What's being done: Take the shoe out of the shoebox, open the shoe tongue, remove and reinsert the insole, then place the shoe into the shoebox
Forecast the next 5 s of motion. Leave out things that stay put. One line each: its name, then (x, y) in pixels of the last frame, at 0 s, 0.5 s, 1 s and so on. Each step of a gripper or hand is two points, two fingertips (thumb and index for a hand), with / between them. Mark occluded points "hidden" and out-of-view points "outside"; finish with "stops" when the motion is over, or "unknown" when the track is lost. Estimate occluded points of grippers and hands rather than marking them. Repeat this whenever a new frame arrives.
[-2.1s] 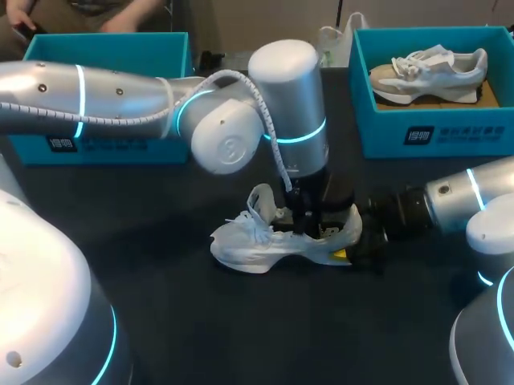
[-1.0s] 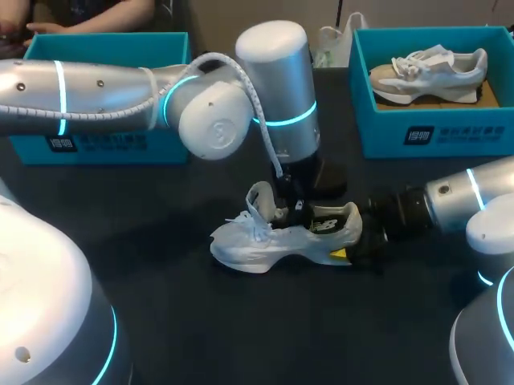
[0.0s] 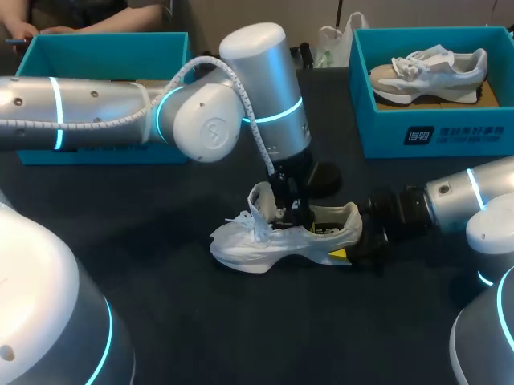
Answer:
blue and black insole: (289, 235) (289, 235) (289, 235) (290, 234) (290, 234) (291, 233) (294, 229) (297, 225) (304, 223) (312, 224) (312, 224)
hand on the left: (29, 38)/(21, 47) (30, 38)/(20, 47) (30, 38)/(20, 47) (25, 39)/(23, 45) (21, 41)/(27, 44) (17, 42)/(30, 42) stops
robot's left gripper: (309, 238)/(309, 238) (315, 241)/(312, 249) (314, 238)/(309, 252) (310, 236)/(307, 247) (309, 241)/(308, 242) (303, 234)/(302, 235) (295, 225)/(295, 226) (302, 215)/(302, 216) (315, 208)/(315, 209) (334, 216)/(331, 226) (331, 213)/(328, 230)

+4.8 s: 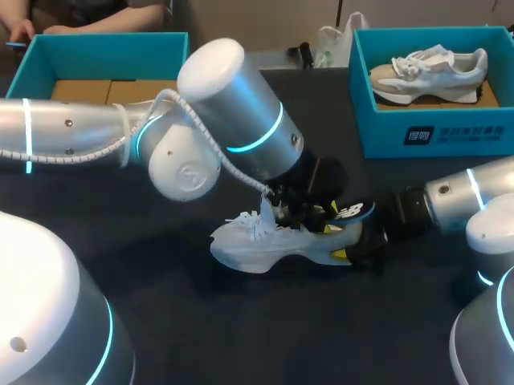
blue and black insole: (312, 224) (312, 224) (312, 224) (312, 224) (312, 224) (320, 206) (329, 188) (337, 171) (349, 129) (342, 114) (340, 109)
robot's left gripper: (332, 215)/(328, 231) (331, 206)/(329, 232) (328, 206)/(329, 233) (327, 207)/(330, 229) (334, 218)/(335, 224) (341, 208)/(341, 210) (350, 186)/(350, 188) (365, 156)/(365, 157) (375, 106)/(375, 108) (363, 97)/(363, 99) (361, 77)/(361, 78)

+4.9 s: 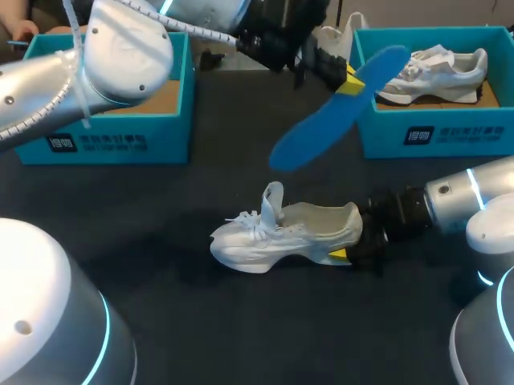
blue and black insole: (337, 112) (349, 94) (354, 86) (349, 88) (349, 91) (352, 114) (342, 140) stops
hand on the left: (16, 40)/(31, 39) (16, 41)/(31, 39) (16, 42)/(30, 39) outside outside (5, 43)/(24, 37) (6, 50)/(23, 39) (10, 46)/(26, 39) stops
robot's left gripper: (360, 87)/(360, 88) (366, 46)/(366, 46) (367, 41)/(367, 40) (359, 45)/(359, 45) (356, 38)/(356, 37) (358, 57)/(357, 56) (347, 82)/(347, 81) stops
robot's right gripper: (330, 256)/(327, 226) (330, 256)/(327, 226) (330, 256)/(327, 226) (330, 256)/(327, 226) (330, 256)/(327, 226) (330, 256)/(327, 226) (330, 256)/(327, 226) (330, 256)/(327, 226) (330, 256)/(327, 226) (333, 260)/(329, 226) (343, 257)/(340, 224)

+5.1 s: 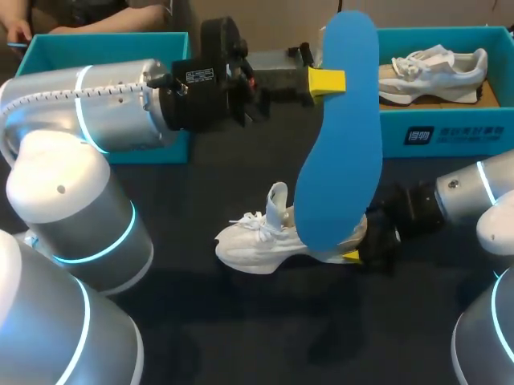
robot's right gripper: (345, 257)/(341, 223) (354, 250)/(348, 215) (360, 239)/(354, 204) (360, 240)/(355, 204) (365, 232)/(358, 195) (366, 224)/(356, 185) (360, 224)/(348, 187) (347, 228)/(336, 191) (342, 224)/(333, 187) (330, 221)/(324, 185) (317, 227)/(314, 193)

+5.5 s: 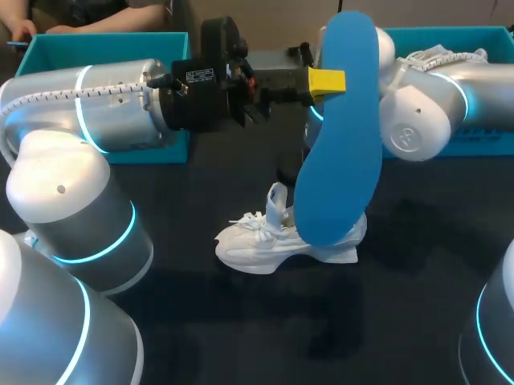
white sneaker: (290, 237) (294, 235) (294, 208) (286, 201) (288, 202) (289, 203) (285, 212) (283, 223) stops
robot's right gripper: (314, 222)/(313, 211) (320, 222)/(320, 221) (322, 210)/(322, 209) (309, 212)/(310, 212) (311, 214)/(312, 213) (308, 218)/(309, 218) (303, 230)/(305, 230) (299, 240)/(301, 240) (287, 233)/(308, 240) (294, 213)/(324, 227) (298, 209)/(327, 224)

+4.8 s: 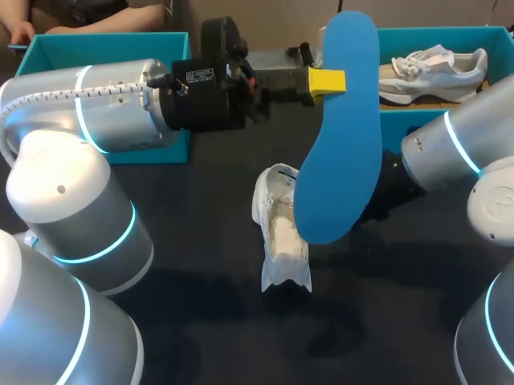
blue and black insole: (341, 135) (341, 135) (341, 135) (341, 135) (341, 135) (341, 135) (322, 120) (296, 108) (286, 100) (284, 111) (273, 136)
robot's left gripper: (346, 83)/(345, 82) (346, 83)/(346, 82) (346, 83)/(346, 82) (346, 83)/(346, 82) (346, 83)/(345, 82) (346, 83)/(346, 82) (323, 90)/(323, 90) (289, 98)/(289, 99) (279, 92)/(279, 94) (273, 106)/(273, 108) (263, 141)/(262, 143)
robot's right gripper: (300, 214)/(329, 229) (298, 189)/(323, 206) (330, 165)/(342, 192) (342, 156)/(350, 183) (343, 156)/(350, 183) (346, 145)/(352, 175) stops

